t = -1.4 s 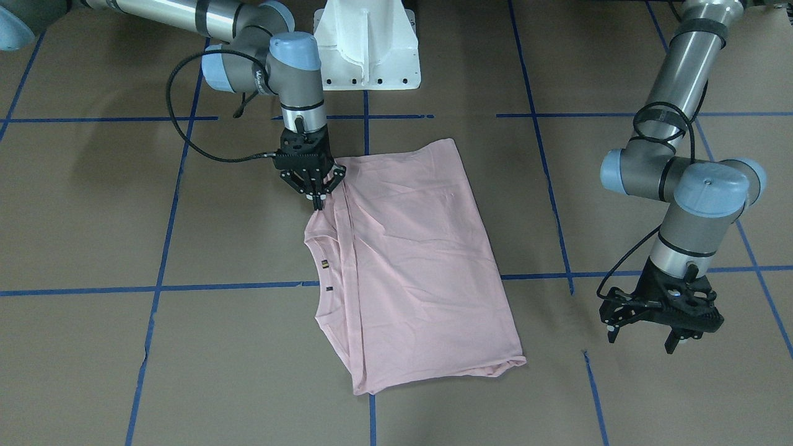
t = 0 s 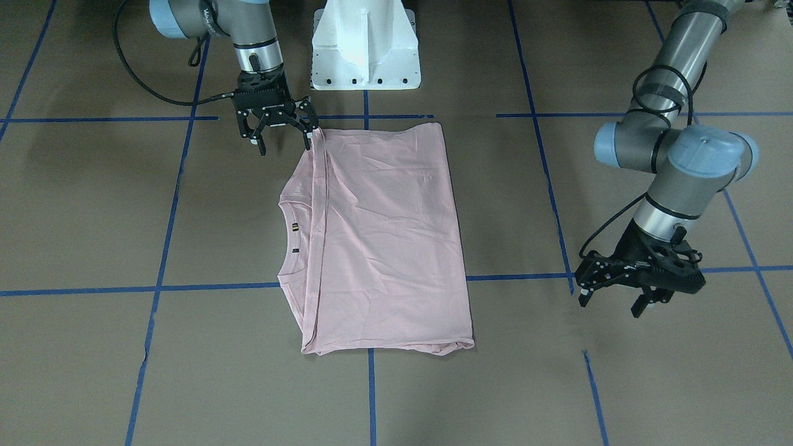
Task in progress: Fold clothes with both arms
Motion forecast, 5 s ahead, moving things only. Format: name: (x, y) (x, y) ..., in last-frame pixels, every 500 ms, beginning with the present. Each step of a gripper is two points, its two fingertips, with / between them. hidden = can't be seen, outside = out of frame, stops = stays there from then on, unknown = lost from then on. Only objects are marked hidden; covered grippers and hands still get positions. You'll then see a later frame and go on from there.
robot's left gripper: (632, 317)/(583, 306) (550, 217)/(512, 208) (489, 148)/(456, 144) (451, 135)/(431, 136) (448, 133)/(428, 135) (447, 131)/(427, 133) (444, 126)/(424, 129) (439, 126)/(422, 128) (442, 127)/(423, 130) (443, 128)/(426, 131) (434, 130)/(430, 131)

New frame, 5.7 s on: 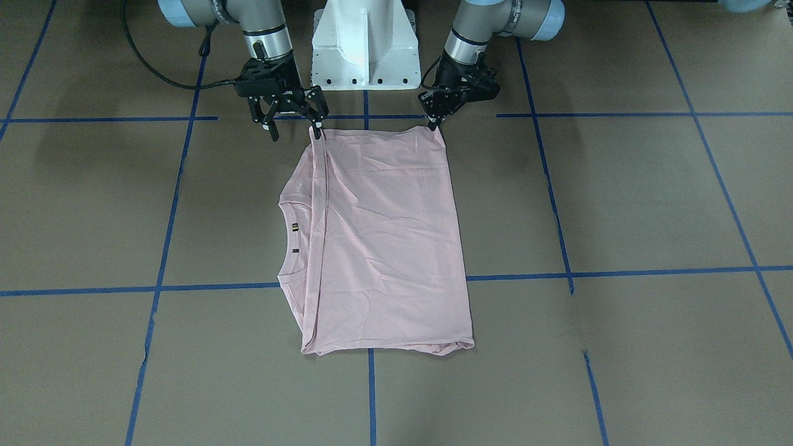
pink shirt: (377, 243) (377, 243) (377, 243) (377, 243) (377, 243) (377, 243) (376, 238) (374, 217) (371, 195) (369, 179) (369, 190)
robot's left gripper: (432, 130)/(431, 130) (431, 130)/(431, 130) (430, 129)/(430, 130) (430, 129)/(430, 129) (430, 129)/(430, 129) (430, 129)/(430, 129) (430, 129)/(429, 129) (430, 129)/(430, 130) (428, 114)/(428, 114) (434, 49)/(433, 49) (431, 55)/(430, 55)
robot's right gripper: (317, 139)/(279, 141) (336, 137)/(304, 133) (338, 137)/(309, 133) (339, 142)/(314, 137) (338, 146)/(315, 141) (337, 146)/(317, 142) (337, 148)/(322, 144) (330, 147)/(328, 147) (330, 135)/(328, 135) (310, 78)/(307, 77) (302, 82)/(300, 82)

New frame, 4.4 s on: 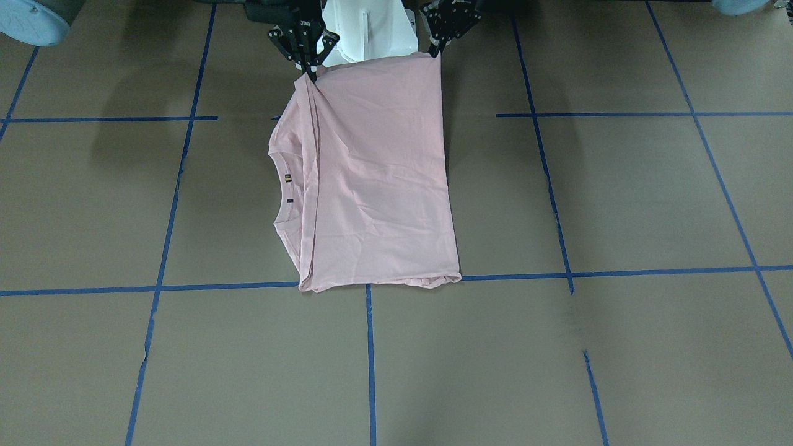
pink shirt: (369, 177) (369, 188) (368, 199) (368, 208) stops
robot's left gripper: (433, 59)/(433, 59) (430, 48)/(430, 48) (437, 105)/(437, 105) (446, 175)/(445, 175) (449, 218)/(449, 218) (448, 228)/(447, 228) (461, 219)/(435, 219) (531, 191)/(484, 182) (693, 191)/(637, 176) outside outside
robot's right gripper: (313, 85)/(310, 84) (304, 78)/(302, 77) (303, 125)/(300, 124) (310, 196)/(308, 195) (325, 232)/(323, 232) (324, 240)/(321, 239) (334, 240)/(306, 238) (257, 215)/(206, 220) (73, 213)/(11, 228) outside outside

